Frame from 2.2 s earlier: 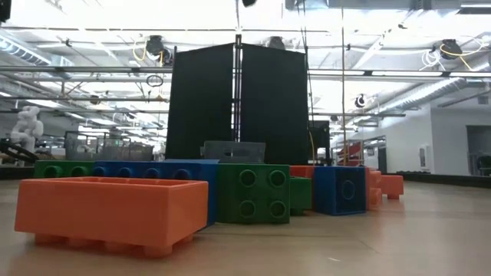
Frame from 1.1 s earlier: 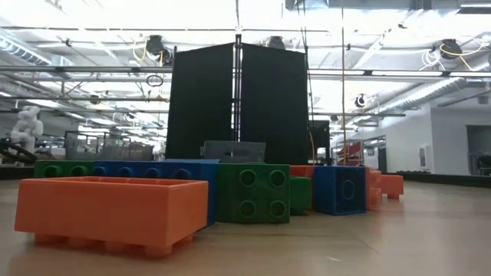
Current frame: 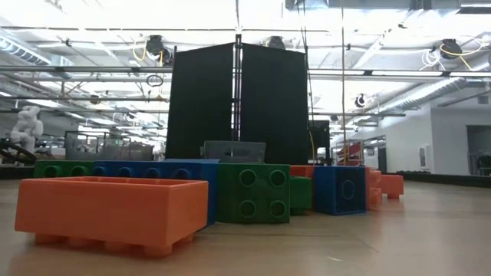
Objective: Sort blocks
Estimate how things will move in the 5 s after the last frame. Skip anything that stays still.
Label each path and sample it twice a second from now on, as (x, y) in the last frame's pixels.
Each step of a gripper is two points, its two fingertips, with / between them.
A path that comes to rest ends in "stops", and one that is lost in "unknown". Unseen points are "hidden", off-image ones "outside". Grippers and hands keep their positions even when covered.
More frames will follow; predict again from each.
robot's left gripper: outside outside outside outside outside outside outside outside outside outside (32, 46)/outside
robot's right gripper: outside outside outside outside outside outside outside (290, 85)/(290, 90) (311, 164)/(309, 158) (323, 192)/(321, 185) (317, 184)/(316, 182)

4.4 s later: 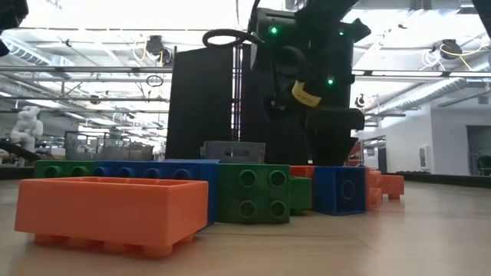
robot's left gripper: outside (5, 51)/outside (91, 17)/outside outside outside outside outside outside outside outside outside
robot's right gripper: (324, 193)/(321, 185) (322, 189)/(321, 186) (223, 76)/(224, 77) outside outside outside outside outside outside outside outside

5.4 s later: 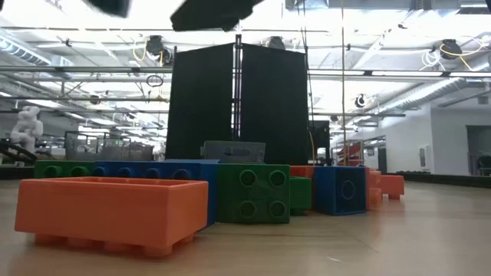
robot's left gripper: outside outside outside outside outside outside outside (43, 38)/outside outside outside outside
robot's right gripper: (171, 21)/(172, 29) (187, 42)/(188, 49) (196, 46)/(196, 56) (282, 151)/(279, 150) (309, 163)/(308, 158) (334, 185)/(332, 180) (311, 158)/(310, 157) outside outside outside outside

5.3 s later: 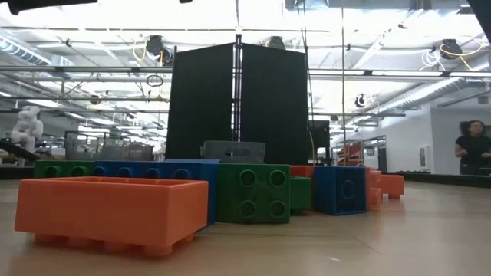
small blue block: hidden hidden hidden hidden hidden hidden (112, 159) (11, 177) (11, 182) stops
robot's left gripper: outside outside outside outside outside outside outside (115, 4)/(101, 11) (83, 97)/(52, 86) (77, 24)/(52, 4) outside
robot's right gripper: outside outside outside outside outside outside (148, 24)/(151, 48) (211, 104)/(209, 121) (207, 85)/(204, 107) (70, 16)/(84, 36) (6, 78)/(34, 94)

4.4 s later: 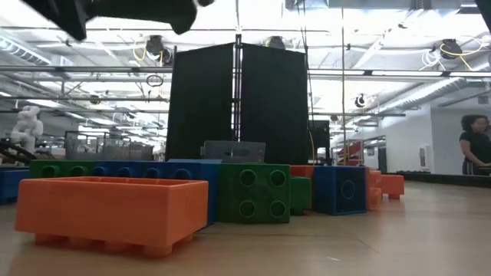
large orange block: (112, 215) (112, 215) (112, 215) (112, 215) (115, 212) (132, 201) (149, 189) (164, 181) (171, 185) stops
long blue block: (156, 193) (156, 193) (156, 193) (156, 193) (159, 192) (175, 188) (192, 184) (206, 181) stops
green rectangular block: (64, 187) (64, 187) (64, 187) (64, 187) (68, 187) (88, 186) (108, 185) (125, 184) (127, 182) (127, 182) (137, 183)
green sloped block: hidden hidden hidden hidden hidden hidden hidden (1, 192) (2, 192) (15, 193) (94, 184)
small blue block: (11, 186) (11, 186) (11, 186) (11, 186) (11, 186) (11, 186) (11, 186) (11, 186) (11, 185) (17, 184) (45, 179)
robot's left gripper: (84, 37)/(58, 17) outside outside (67, 10)/outside (68, 8)/outside outside outside outside outside outside outside
robot's right gripper: outside/(98, 16) (9, 65)/(35, 82) outside/(16, 140) (38, 146)/(61, 155) (16, 24)/(20, 29) outside (34, 215)/(34, 215) (108, 172)/(108, 172) outside outside (47, 192)/(47, 192)

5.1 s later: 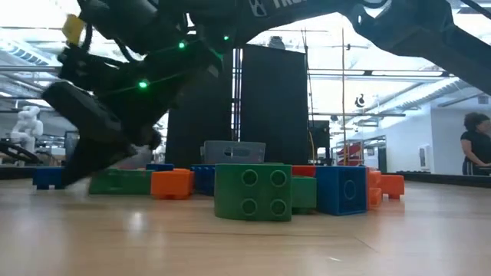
small blue block: (51, 178) (51, 178) (51, 178) (51, 178) (51, 178) (51, 178) (51, 178) (53, 177) (64, 173) hidden hidden
robot's left gripper: outside (74, 15)/(55, 1) (93, 44)/(90, 42) (103, 93)/(97, 90) (88, 147)/(87, 145) (72, 161)/(68, 157) (63, 171)/(52, 174) (60, 185)/(46, 191) (66, 176)/(60, 179) (37, 89)/(24, 83) outside
robot's right gripper: (68, 186)/(68, 186) (68, 143)/(72, 142) (173, 83)/(173, 95) outside outside outside outside outside outside outside outside

